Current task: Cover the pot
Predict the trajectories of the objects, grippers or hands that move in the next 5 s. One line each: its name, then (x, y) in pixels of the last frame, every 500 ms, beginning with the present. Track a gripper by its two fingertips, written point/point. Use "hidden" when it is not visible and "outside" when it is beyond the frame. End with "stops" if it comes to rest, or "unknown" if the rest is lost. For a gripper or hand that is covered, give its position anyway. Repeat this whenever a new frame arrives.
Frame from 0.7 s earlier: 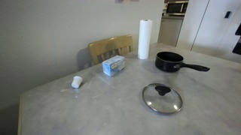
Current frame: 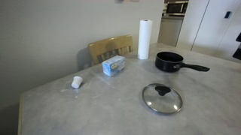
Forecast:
gripper: outside/(239, 56) (224, 54)/(211, 64) (209, 56)/(205, 68) (194, 55)/(193, 66) (181, 62)/(187, 77) (168, 77)/(179, 93) (166, 81)/(176, 98) (163, 84)/(172, 100) (160, 81)/(163, 96) (166, 88)/(169, 103) (158, 87)/(159, 101)

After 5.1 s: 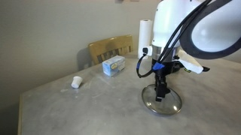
glass lid with black knob: (162, 99) (162, 97) (165, 89) (165, 58) (167, 55) (169, 53) (170, 54) (170, 55) stops
gripper: (156, 87)/(158, 100) (158, 89)/(159, 96) (160, 81)/(162, 86) (161, 51)/(165, 54) (164, 43)/(168, 45) (166, 49)/(169, 51) (167, 50)/(170, 52) (167, 51)/(171, 52) (166, 50)/(170, 52) (168, 51)/(172, 53) (168, 52)/(171, 54)

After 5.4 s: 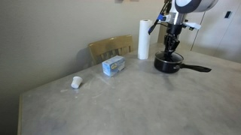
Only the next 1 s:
gripper: (166, 53)/(169, 55) (164, 47)/(170, 52) (163, 35)/(170, 42)

